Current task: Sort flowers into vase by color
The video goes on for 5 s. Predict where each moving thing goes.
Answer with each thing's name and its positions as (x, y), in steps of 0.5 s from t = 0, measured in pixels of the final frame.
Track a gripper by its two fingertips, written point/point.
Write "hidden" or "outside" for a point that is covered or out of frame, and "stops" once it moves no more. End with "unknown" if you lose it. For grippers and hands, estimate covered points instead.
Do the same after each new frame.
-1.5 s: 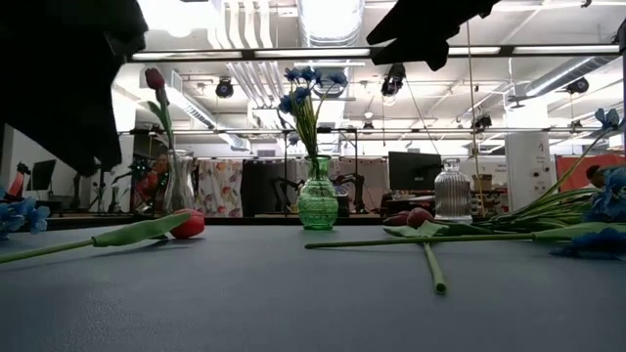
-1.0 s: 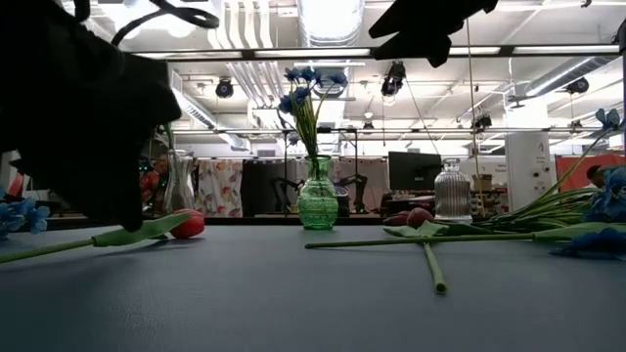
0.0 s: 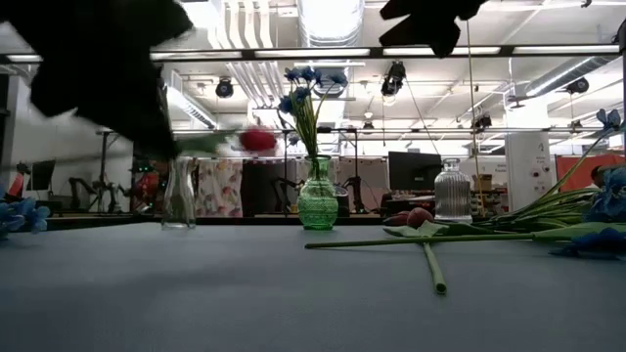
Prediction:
red tulip: (181, 149) (203, 106) (225, 64) (233, 64) (237, 66) (334, 14) (412, 30) (440, 48) (447, 55) (453, 62) (452, 69)
robot's left gripper: (173, 155)/(173, 155) outside outside outside outside outside (238, 35)/(240, 5) (233, 37)/(234, 9) (233, 38)/(233, 12) stops
robot's right gripper: (383, 14)/(382, 38) outside/(388, 25) outside outside outside outside outside (439, 8)/(440, 9) (446, 30)/(447, 30) (446, 39)/(447, 39) (446, 43)/(447, 44)

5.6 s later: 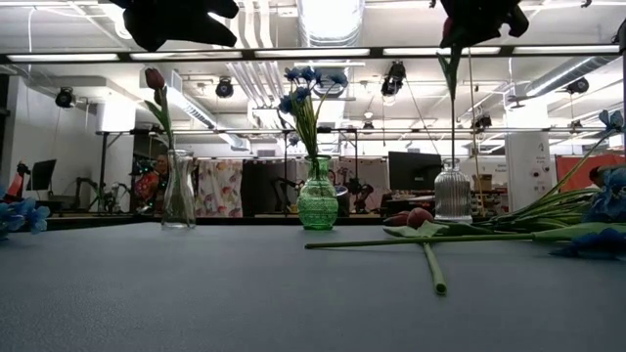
red tulip: (453, 86) (457, 112) stops
dark red tulip: (424, 239) (424, 239) (424, 239) (424, 239) (424, 239) (424, 239) (424, 239) (424, 239) (409, 239) (383, 239) (343, 118)
dark red tulip: (452, 228) (452, 228) (452, 228) (452, 228) (452, 228) (452, 228) (452, 228) (452, 228) (459, 227) (471, 226) (473, 227)
robot's left gripper: (234, 39)/(235, 15) (234, 39)/(235, 15) (226, 51)/(228, 18) (131, 140)/(122, 106) (240, 42)/outside (392, 126)/(422, 105) (415, 205)/(457, 200) (410, 229)/(444, 229) (414, 247)/(427, 248) (403, 231)/(404, 232) (356, 127)/(357, 127)
robot's right gripper: (443, 45)/(453, 47) (444, 48)/(459, 51) (441, 13)/(457, 21) outside outside outside outside outside outside outside outside

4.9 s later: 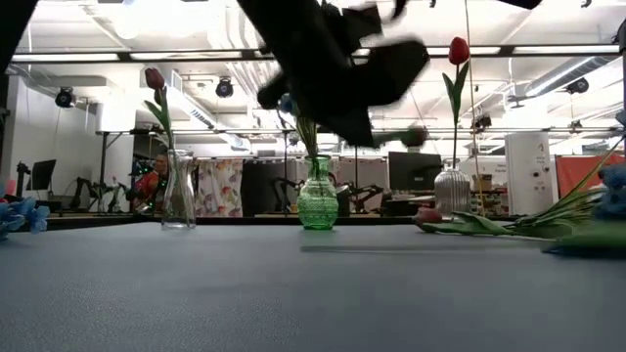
dark red tulip: (347, 140) (318, 37) (168, 31) (198, 34) (213, 51) (213, 64) (213, 79) (207, 93) (202, 129) stops
robot's left gripper: (365, 144)/(366, 144) (319, 27)/(319, 27) outside outside (224, 18)/(224, 18) (218, 56)/(218, 56) (222, 67)/(222, 67) (216, 71)/(217, 71) (211, 66)/(219, 65) (208, 40)/(218, 35) (232, 9)/(235, 1)
robot's right gripper: outside outside outside outside outside/(359, 0) outside/(360, 2) outside/(360, 2) outside/(360, 2) outside/(360, 2) outside/(360, 2) (380, 4)/(377, 36)

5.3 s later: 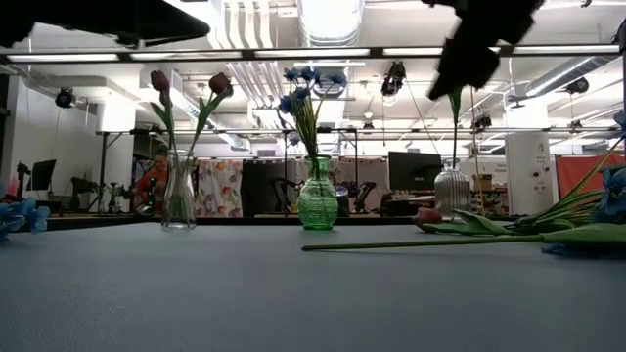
red tulip: (526, 239) (526, 239) (526, 239) (526, 239) (526, 239) (524, 239) (479, 154) hidden hidden hidden hidden
robot's left gripper: (206, 30)/(209, 27) (200, 75)/(197, 68) (319, 109)/(321, 107) (426, 201)/(436, 210) (437, 246)/(447, 254) (437, 252)/(438, 253) (376, 154)/(376, 154) (274, 50)/(274, 50) outside outside outside
robot's right gripper: (438, 66)/(431, 91) (525, 89)/(507, 115) (624, 11)/(590, 57) outside/(562, 31) outside/(554, 33) outside/(547, 34) outside/(545, 22) outside outside outside outside

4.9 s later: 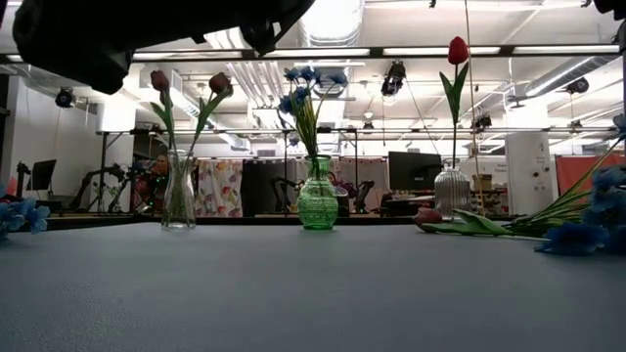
red tulip: hidden hidden hidden (430, 51) (431, 59) (433, 68) (434, 78) (436, 88) (436, 88) (436, 88) (435, 101)
robot's left gripper: outside outside (317, 92)/(327, 83) (301, 149)/(308, 143) (300, 151)/(307, 147) stops
robot's right gripper: outside outside (396, 4)/(396, 4) (418, 17)/(418, 17) (423, 59)/(423, 59) (424, 65)/(424, 65) (422, 74)/(423, 74) (422, 79)/(422, 79) stops

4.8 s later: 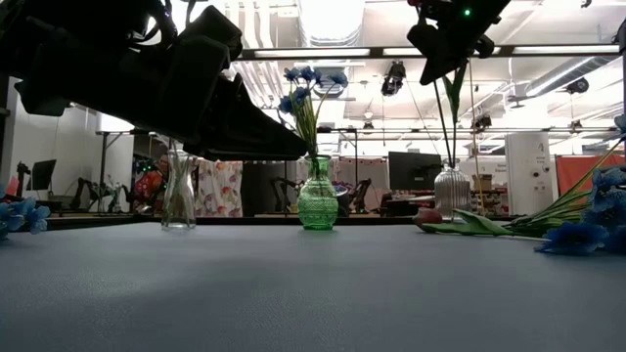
red tulip: (437, 90) (432, 116) stops
bunch of blue flowers: (584, 212) (584, 212) (584, 212) (584, 212) (584, 212) (584, 212) (584, 212) (584, 212) (585, 212) (592, 213) (597, 213)
robot's left gripper: (298, 155)/(305, 150) (298, 155)/(305, 151) (298, 155)/(305, 151) (305, 142)/(312, 136) (294, 120)/(292, 117) (158, 136)/(136, 141) (94, 114)/(46, 112) (106, 94)/(67, 86) (137, 115)/(111, 110) (158, 100)/(142, 94) (165, 89)/(151, 80)
robot's right gripper: (423, 81)/(423, 81) (419, 82)/(427, 82) (422, 73)/(434, 73) (419, 42)/(431, 45) (416, 1)/(426, 11) outside (491, 51)/(492, 63) (518, 110)/(522, 113) (537, 195)/(544, 191) (526, 226)/(535, 224) (530, 227)/(532, 227)

